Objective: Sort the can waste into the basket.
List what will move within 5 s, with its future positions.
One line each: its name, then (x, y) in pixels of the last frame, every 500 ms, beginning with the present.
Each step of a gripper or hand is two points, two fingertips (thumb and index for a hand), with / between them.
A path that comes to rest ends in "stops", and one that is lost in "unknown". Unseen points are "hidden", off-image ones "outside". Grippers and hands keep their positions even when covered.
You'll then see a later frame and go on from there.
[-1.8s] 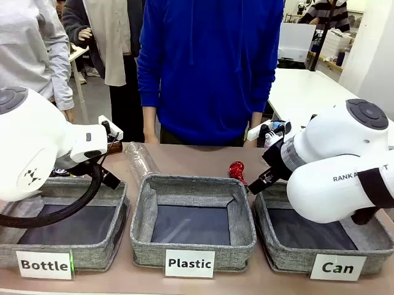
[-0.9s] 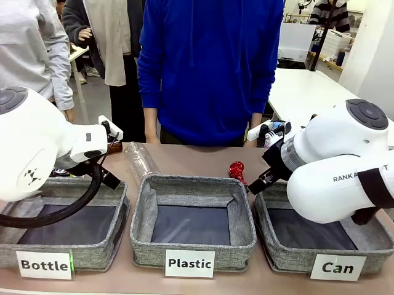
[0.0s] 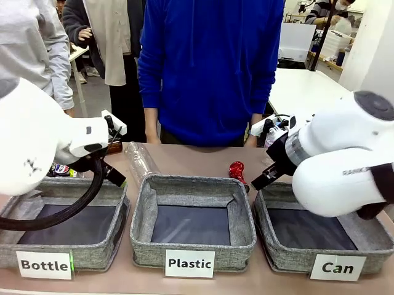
brown glass bottle: hidden (306, 141) (306, 141) (306, 141) (307, 138) (308, 133) (275, 90) (228, 88) (186, 111) (145, 133) (120, 166)
hand on the left: (160, 145)/(154, 155) (160, 145)/(154, 155) (161, 145)/(155, 155) (162, 146)/(155, 155) (162, 146)/(156, 155) (162, 146)/(156, 155) (164, 146)/(158, 155) (178, 128)/(175, 141) (175, 119)/(166, 134) (155, 124)/(131, 139) (140, 136)/(116, 150)
hand on the right: (244, 149)/(249, 158) (245, 149)/(250, 158) (250, 148)/(257, 155) (272, 139)/(281, 142) (291, 136)/(302, 133) (302, 138)/(316, 131) (264, 90)/(278, 95) (224, 81)/(222, 96) (217, 104)/(213, 116) (223, 130)/(230, 133) (225, 137)/(231, 142)
robot's left gripper: (124, 185)/(103, 170) (68, 159)/(59, 147) outside outside outside outside (28, 126)/(6, 125) (51, 134)/(28, 126) (56, 150)/(37, 136) (48, 157)/(53, 136) outside
robot's right gripper: (275, 171)/(254, 186) (312, 167)/(293, 163) outside outside outside stops

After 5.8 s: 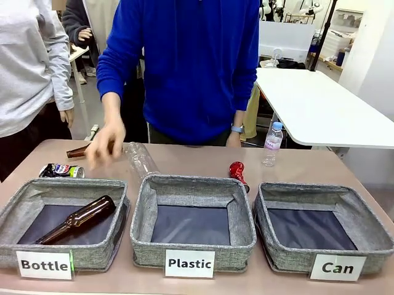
small water bottle with blue cap: (272, 144) (272, 144) (272, 144) (272, 144) (272, 144) (272, 144) (272, 144) (272, 144) (266, 144) (235, 139) (205, 135)
hand on the left: (116, 156)/(92, 167) (130, 151)/(115, 162) (143, 146)/(138, 156) (144, 146)/(139, 156) (140, 147)/(135, 157) (140, 147)/(135, 157) (147, 146)/(141, 156) (156, 145)/(151, 155) stops
hand on the right: (227, 148)/(232, 157) (223, 148)/(228, 157) (219, 148)/(224, 157) (220, 147)/(225, 157) (221, 148)/(227, 157) (222, 147)/(228, 157) (235, 144)/(249, 148) (259, 134)/(291, 129) (258, 143)/(277, 140) (230, 134)/(234, 137) (202, 125)/(190, 135)
robot's left gripper: outside (92, 151)/(88, 138) (164, 170)/(146, 156) (145, 163)/(132, 149) (70, 135)/(64, 119) (48, 150)/(43, 123) (48, 159)/(48, 131) (47, 163)/(51, 136) (54, 167)/(64, 145) (52, 177)/(64, 157) (59, 184)/(71, 166)

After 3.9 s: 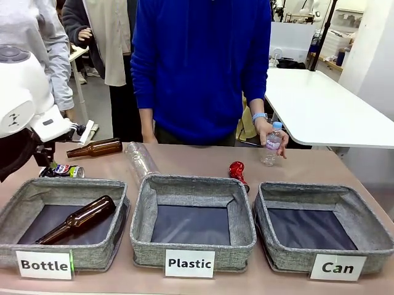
small water bottle with blue cap: (272, 144) (242, 140) (211, 136) (210, 162) (196, 223) (181, 239) (185, 228) (186, 229) (184, 234) (183, 237) (183, 238)
crushed black Pepsi can: (62, 171) (62, 171) (62, 171) (62, 171) (62, 171) (61, 168) (42, 153) (46, 159) (56, 170) (131, 178) (272, 181)
hand on the left: (157, 145)/(151, 155) (156, 144)/(150, 154) (154, 144)/(149, 154) (153, 144)/(148, 153) (152, 143)/(147, 153) (151, 144)/(146, 153) (149, 145)/(143, 155) (145, 146)/(140, 156) (141, 147)/(136, 156) (139, 147)/(134, 157) outside
hand on the right: (263, 144)/(286, 141) (235, 135)/(242, 138) (208, 127)/(199, 135) (208, 152)/(191, 163) (217, 172)/(191, 183) (222, 156)/(195, 166) (220, 128)/(215, 135) (219, 131)/(221, 138) (220, 142)/(224, 151) (220, 149)/(225, 158) outside
robot's left gripper: (52, 166)/(63, 143) (52, 177)/(63, 156) (57, 183)/(70, 165) (66, 182)/(69, 178) (67, 182)/(67, 181) (67, 181)/(67, 181) (56, 167)/(56, 167) (26, 181)/(26, 181) (31, 184)/(31, 184) (161, 221)/(161, 221) (288, 193)/(288, 193)

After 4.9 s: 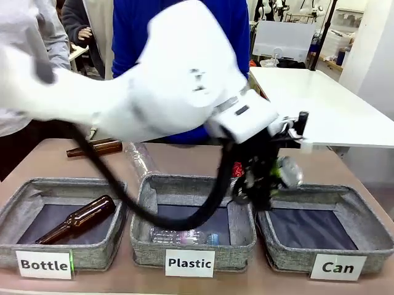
brown glass bottle: (97, 148) (97, 148) (97, 148) (97, 148) (97, 151) (106, 135) hidden (134, 131) (95, 164) (55, 206) (56, 214)
crushed black Pepsi can: (267, 181) (289, 184) (311, 188) (333, 192) (315, 235) stops
hand on the left: outside outside outside (106, 142)/(80, 143) (105, 157)/(86, 161) (115, 133)/(97, 142) (141, 132)/(127, 137) (132, 127)/(129, 141) (99, 155)/(89, 173) (77, 194)/(60, 210) (86, 174)/(73, 186)
hand on the right: outside outside outside (236, 151)/(241, 160) (237, 151)/(242, 160) (237, 151)/(242, 160) (237, 150)/(242, 159) (236, 150)/(241, 159) (235, 149)/(240, 158) (233, 148)/(238, 157) (226, 148)/(231, 157)
robot's left gripper: (279, 200)/(279, 200) (336, 200)/(336, 200) (344, 212)/(344, 204) (342, 218)/(342, 199) (343, 215)/(344, 189) (330, 226)/(332, 203) (267, 204)/(272, 185) (43, 144)/(69, 146) outside outside outside
robot's right gripper: outside outside outside outside outside outside outside (368, 178)/(369, 144) (337, 180)/(338, 146) (343, 180)/(344, 145) (343, 180)/(344, 145)

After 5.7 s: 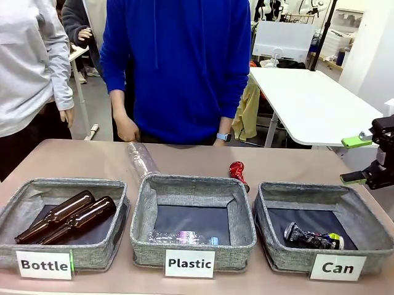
large clear plastic bottle: (143, 166) (143, 166) (143, 166) (143, 166) (143, 166) (143, 166) (143, 166) (146, 158) (149, 131) (150, 120) (171, 156)
crushed red can: (239, 176) (239, 176) (239, 176) (239, 176) (239, 176) (239, 176) (239, 176) (239, 176) (239, 176) (242, 175) (262, 161)
hand on the left: (139, 138)/(133, 143) (137, 145)/(131, 153) (137, 147)/(132, 156) (144, 145)/(139, 154) (152, 143)/(148, 151) (159, 125)/(155, 132) (159, 149)/(147, 153) (156, 150)/(141, 162) (144, 124)/(139, 144) (128, 117)/(141, 139) (164, 142)/(160, 178)
hand on the right: (212, 149)/(217, 159) (215, 149)/(221, 159) (218, 150)/(223, 159) (221, 150)/(225, 159) (224, 150)/(228, 159) stops
robot's right gripper: (343, 180)/(343, 145) (343, 180)/(344, 145) (342, 179)/(341, 145) (299, 155)/(271, 138) (298, 155)/(266, 145) (298, 155)/(265, 146) (262, 157)/(235, 152) (257, 169)/(230, 167) (248, 184)/(231, 183) (246, 182)/(233, 182) (253, 171)/(246, 170)

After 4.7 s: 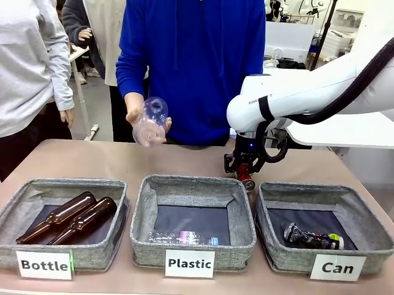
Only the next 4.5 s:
small water bottle with blue cap: (182, 239) (182, 239) (182, 239) (174, 232) stops
large clear plastic bottle: (151, 122) (185, 178) (200, 200) (197, 218) stops
crushed red can: (244, 174) (274, 153) (326, 181) (325, 184) (324, 186) (314, 209) (308, 223) stops
hand on the left: (128, 119)/(141, 143) (188, 157)/(173, 202) (214, 181)/(217, 204) (212, 168)/(212, 190) (172, 128)/(171, 143) (153, 139)/(150, 150) (142, 146)/(136, 156) (140, 147)/(134, 157) (142, 146)/(136, 156) (147, 145)/(142, 155)
robot's right gripper: (246, 182)/(237, 182) (268, 159)/(261, 158) (315, 186)/(311, 189) (316, 189)/(317, 196) (314, 187)/(316, 202) (314, 188)/(317, 205) (310, 190)/(310, 201) (343, 198)/(359, 182) (345, 182)/(364, 150) (345, 196)/(365, 167)

